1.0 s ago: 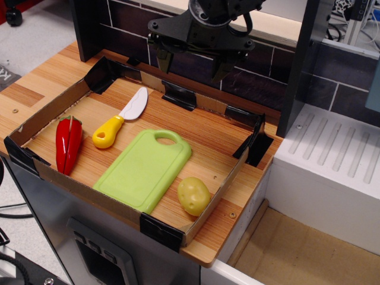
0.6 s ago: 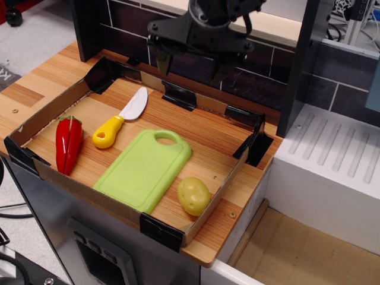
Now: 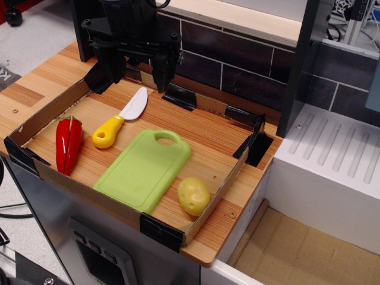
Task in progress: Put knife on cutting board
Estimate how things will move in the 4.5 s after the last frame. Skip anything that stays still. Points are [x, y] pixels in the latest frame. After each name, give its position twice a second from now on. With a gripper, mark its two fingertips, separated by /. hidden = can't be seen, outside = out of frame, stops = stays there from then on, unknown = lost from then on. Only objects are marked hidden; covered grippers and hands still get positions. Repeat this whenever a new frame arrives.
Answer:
toy knife with yellow handle: [121, 118] [121, 118] [121, 118] [121, 118] [121, 118] [120, 118] [120, 122] [120, 133] [128, 159] [138, 163]
black robot gripper: [116, 83]/[162, 91] [83, 94]/[124, 106] [88, 104]/[123, 115] [93, 113]/[122, 125] [96, 118]/[120, 128] [98, 122]/[117, 131] [100, 129]/[115, 136] [99, 138]/[116, 146] [106, 165]/[123, 173] [116, 169]/[145, 181]

